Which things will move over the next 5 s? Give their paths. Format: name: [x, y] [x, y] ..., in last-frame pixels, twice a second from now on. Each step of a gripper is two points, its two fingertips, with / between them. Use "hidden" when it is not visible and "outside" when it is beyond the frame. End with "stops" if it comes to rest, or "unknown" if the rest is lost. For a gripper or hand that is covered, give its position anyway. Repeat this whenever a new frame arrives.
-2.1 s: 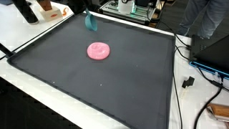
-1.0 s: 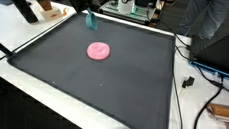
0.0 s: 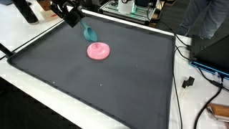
teal measuring scoop: [88, 32] [91, 37] [93, 42] [94, 45] [94, 47] stops
gripper: [76, 24]/[84, 18] [85, 34]/[90, 28] [86, 39]/[89, 33] [83, 41]/[86, 35] [84, 43]/[87, 38] [84, 44]/[86, 39] stops

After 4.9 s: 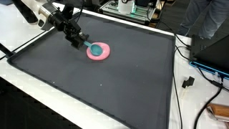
teal measuring scoop: [94, 48] [93, 47] [90, 40] [91, 29] [91, 23] [93, 21] [94, 21] [91, 23] [87, 25] [85, 26] [86, 27]
gripper: [83, 45]/[86, 40] [82, 43]/[86, 38] [78, 34]/[85, 29] [79, 18]/[89, 14] [81, 8]/[93, 7] [86, 6]/[98, 6] [85, 7]/[97, 6] [81, 11]/[93, 16] [85, 16]/[94, 24] [88, 16]/[96, 25] [89, 20]/[95, 28]

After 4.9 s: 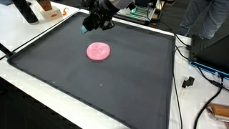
teal measuring scoop: [86, 27] [85, 28] [84, 30] [83, 32] [82, 34] [83, 32] [87, 26] [92, 20] [95, 20] [99, 21] [101, 21]
gripper: [89, 19]/[95, 28] [88, 21]/[93, 30] [88, 24]/[93, 32] [87, 25]/[92, 34] [83, 28]/[89, 36] [82, 22]/[90, 30] [84, 10]/[94, 16] [87, 4]/[97, 9] [87, 4]/[97, 8] [90, 6]/[101, 9] [90, 9]/[100, 7]

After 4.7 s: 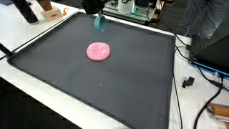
teal measuring scoop: [100, 22] [102, 21] [104, 20] [105, 22] [105, 27] [104, 31] [102, 36] [101, 38] [100, 37] [99, 36] [98, 32]
gripper: [91, 7]/[101, 8] [91, 9]/[100, 6] [92, 11]/[100, 4] [92, 16]/[99, 9] [93, 21]/[99, 14] [92, 27]/[98, 20] [91, 31]/[97, 25] [89, 33]/[95, 27] [88, 33]/[94, 27] [87, 30]/[93, 25] [86, 25]/[93, 19]

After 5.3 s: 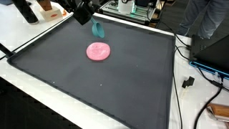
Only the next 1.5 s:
teal measuring scoop: [97, 28] [95, 24] [94, 21] [92, 18]
gripper: [84, 19]/[93, 14] [83, 11]/[93, 8] [82, 5]/[93, 3] [81, 3]/[92, 1]

